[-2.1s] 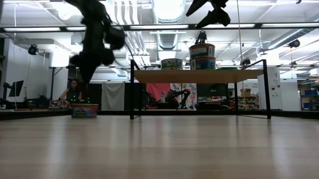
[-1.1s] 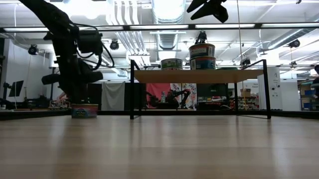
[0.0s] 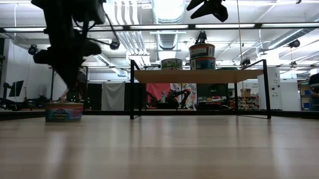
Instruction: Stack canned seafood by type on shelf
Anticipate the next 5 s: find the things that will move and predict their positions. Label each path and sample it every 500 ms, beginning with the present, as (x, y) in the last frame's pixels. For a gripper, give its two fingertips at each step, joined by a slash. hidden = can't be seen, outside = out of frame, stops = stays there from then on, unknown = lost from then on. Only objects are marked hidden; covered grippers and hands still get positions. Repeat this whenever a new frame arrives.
blue and pink salmon can: (64, 112) (67, 112) (84, 114) (116, 116) stops
robot's left gripper: (72, 89)/(72, 89) (68, 107)/(68, 107) (89, 104)/(89, 104) (135, 66)/(135, 65) outside (90, 38)/(90, 38) (86, 71)/(86, 70) (87, 100)/(95, 87) (91, 112)/(97, 104) (95, 96)/(95, 95) (95, 98)/(95, 97)
robot's right gripper: (187, 16)/(191, 22) (188, 12)/(190, 18) (222, 10)/(224, 16) (249, 19)/(250, 23) (240, 45)/(240, 45) (191, 48)/(191, 49) (159, 89)/(159, 90) (145, 97)/(159, 109) (145, 100)/(166, 118) (147, 102)/(166, 118) (144, 98)/(165, 118)

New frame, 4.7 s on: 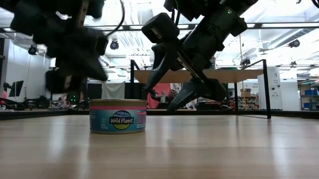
blue and pink salmon can: (118, 116) (117, 116) (115, 111) (115, 106) (115, 105) (131, 96) (160, 55) (179, 8) (194, 20) (199, 29) (202, 34)
robot's left gripper: (104, 79)/(104, 78) (92, 101)/(92, 101) (87, 105)/(87, 105) (88, 105)/(88, 105) (89, 104)/(89, 104) (92, 91)/(92, 91) (100, 52)/(100, 52) (105, 48)/(105, 48) (109, 50)/(109, 50) stops
robot's right gripper: (147, 101)/(167, 118) (139, 100)/(162, 121) (130, 95)/(153, 120) (123, 93)/(145, 119) (116, 96)/(133, 118) (133, 98)/(146, 113) (163, 37)/(173, 54) (181, 3)/(186, 16) (196, 21)/(202, 31) (206, 24)/(213, 32) (202, 34)/(210, 41)

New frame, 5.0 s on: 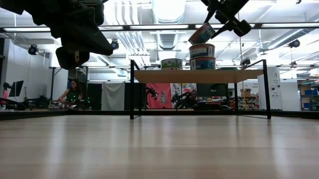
robot's left gripper: (111, 51)/(111, 51) (111, 51)/(111, 51) (112, 51)/(112, 51) (112, 51)/(112, 51) (112, 51)/(112, 51) (113, 51)/(113, 51) (114, 52)/(114, 52) (97, 46)/(97, 46) outside outside outside
robot's right gripper: (202, 34)/(210, 41) (200, 32)/(212, 43) (200, 33)/(211, 43) (199, 33)/(212, 45) (200, 34)/(212, 45) (201, 37)/(214, 47) (202, 38)/(216, 49) (209, 24)/(221, 35) (213, 17)/(222, 27) (215, 20)/(223, 28) (216, 7)/(220, 12)

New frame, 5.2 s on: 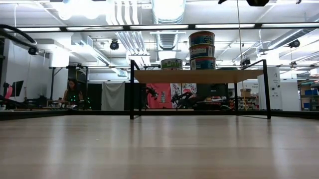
blue and pink salmon can: hidden hidden hidden hidden hidden hidden (1, 118) (7, 118) (8, 118) (8, 118) (46, 118)
robot's left gripper: outside outside outside outside outside outside (7, 98)/(7, 98) (90, 44)/(90, 44) (38, 26)/(38, 26) outside outside
robot's right gripper: (217, 5)/(218, 8) outside outside outside (231, 1)/(232, 3) (233, 4)/(234, 5) (232, 4)/(233, 5) (231, 13)/(232, 14) (234, 16)/(235, 17) (245, 21)/(246, 22) (243, 20)/(244, 21)

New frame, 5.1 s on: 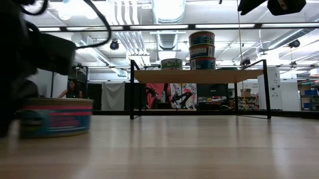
blue and pink salmon can: (56, 118) (75, 117) (75, 117) (75, 117) (76, 117) (86, 114) (101, 103) (102, 103) (109, 103) (113, 103) (117, 103)
robot's left gripper: outside (28, 80)/(28, 80) (57, 50)/(56, 50) (80, 52)/(80, 52) (75, 67)/(77, 62) (62, 79)/(77, 44) (57, 103)/(79, 59) (75, 95)/(94, 44) (91, 88)/(107, 39) (100, 81)/(115, 31) (101, 78)/(116, 28)
robot's right gripper: (241, 19)/(242, 21) (265, 24)/(267, 26) (199, 64)/(200, 65) (124, 68)/(125, 70) (101, 102)/(102, 104) (112, 113)/(114, 114) (125, 127)/(127, 128) (132, 113)/(134, 114) (131, 77)/(138, 83) (107, 67)/(135, 93) (99, 81)/(128, 105)

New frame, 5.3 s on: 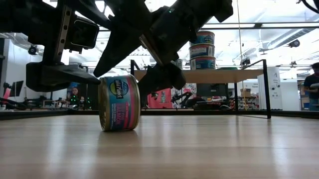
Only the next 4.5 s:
robot's left gripper: (101, 78)/(115, 29) (90, 66)/(108, 15) (74, 79)/(93, 37) (102, 96)/(120, 70) (96, 100)/(115, 71) (99, 77)/(114, 42) (97, 85)/(111, 56) (98, 75)/(118, 47) (110, 91)/(140, 75) (111, 101)/(137, 91)
robot's right gripper: (99, 89)/(128, 108) (108, 98)/(128, 110) (117, 108)/(135, 116) (109, 100)/(134, 113) (113, 100)/(134, 109) (116, 100)/(134, 108) (130, 95)/(147, 103) (185, 72)/(190, 76) (200, 37)/(201, 43) (206, 41)/(207, 46)

